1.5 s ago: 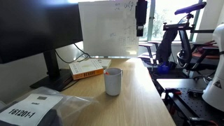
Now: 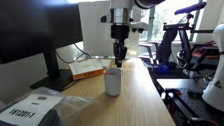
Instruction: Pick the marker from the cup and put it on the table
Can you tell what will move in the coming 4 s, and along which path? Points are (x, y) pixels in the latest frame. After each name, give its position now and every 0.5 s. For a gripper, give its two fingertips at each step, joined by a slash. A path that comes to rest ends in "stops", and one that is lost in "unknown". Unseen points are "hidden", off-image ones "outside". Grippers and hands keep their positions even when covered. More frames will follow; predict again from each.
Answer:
gray marker with orange cap: (111, 82) (111, 82) (111, 82) (111, 81) (112, 77) (114, 52) (129, 45) (131, 64) (125, 79)
gripper: (117, 64)/(119, 67) (114, 70)/(116, 73) (110, 74)/(111, 76) (107, 76)/(108, 77) (109, 71)/(110, 72) (111, 43)/(112, 43) (127, 39)/(127, 40) (129, 60)/(128, 61) (122, 67)/(120, 69)

